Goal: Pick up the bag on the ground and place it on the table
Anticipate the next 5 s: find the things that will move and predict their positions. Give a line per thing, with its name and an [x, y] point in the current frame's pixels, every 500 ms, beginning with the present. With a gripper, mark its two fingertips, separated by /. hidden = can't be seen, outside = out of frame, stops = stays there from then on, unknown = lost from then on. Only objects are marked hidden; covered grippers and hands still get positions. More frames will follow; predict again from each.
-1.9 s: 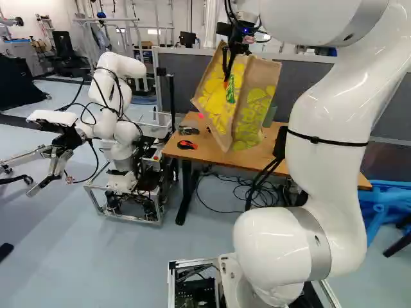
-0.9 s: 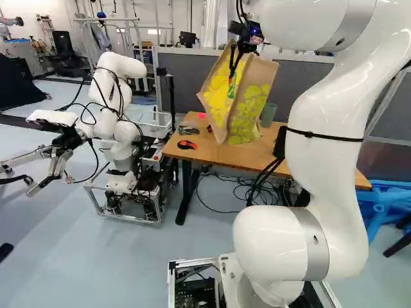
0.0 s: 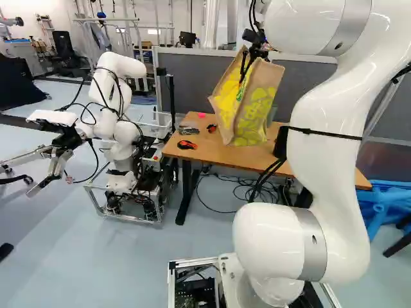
brown and yellow shopping bag: [247, 98] [247, 105] [245, 106] [243, 105] [244, 106] [245, 107] [245, 113] [245, 120] [246, 127] stops
robot's right gripper: [240, 91]/[241, 91] [240, 98]/[241, 98] [240, 98]/[241, 98] [240, 98]/[241, 98] [241, 98]/[242, 98] [244, 98]/[245, 99] [243, 105]/[244, 106] [243, 112]/[244, 112] [244, 116]/[245, 116] [246, 118]/[247, 118] [242, 115]/[251, 120]

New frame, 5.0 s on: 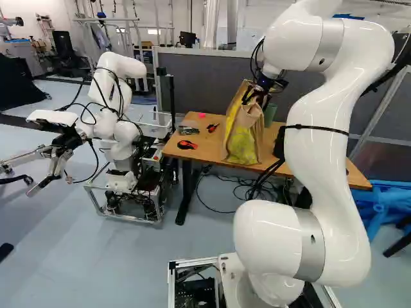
brown and yellow shopping bag: [244, 126] [243, 125] [243, 125] [243, 125] [243, 125] [243, 125] [242, 125] [240, 120] [233, 108] [230, 103] [230, 103]
robot's right gripper: [242, 115]/[251, 120] [239, 106]/[259, 118] [240, 100]/[261, 112] [241, 93]/[262, 106] [242, 85]/[264, 99] [243, 78]/[266, 92] [244, 72]/[267, 86] stops

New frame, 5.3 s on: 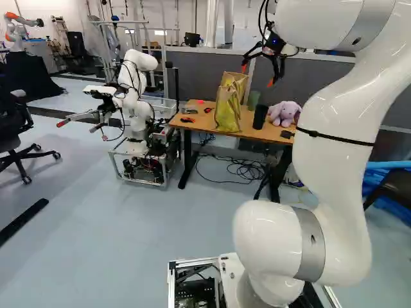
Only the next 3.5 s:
robot's right gripper: [244, 74]/[266, 88] [242, 77]/[264, 91] [239, 83]/[262, 96] [235, 91]/[258, 102] [230, 101]/[254, 110] [224, 112]/[249, 118] [219, 122]/[245, 125] [216, 130]/[243, 131]

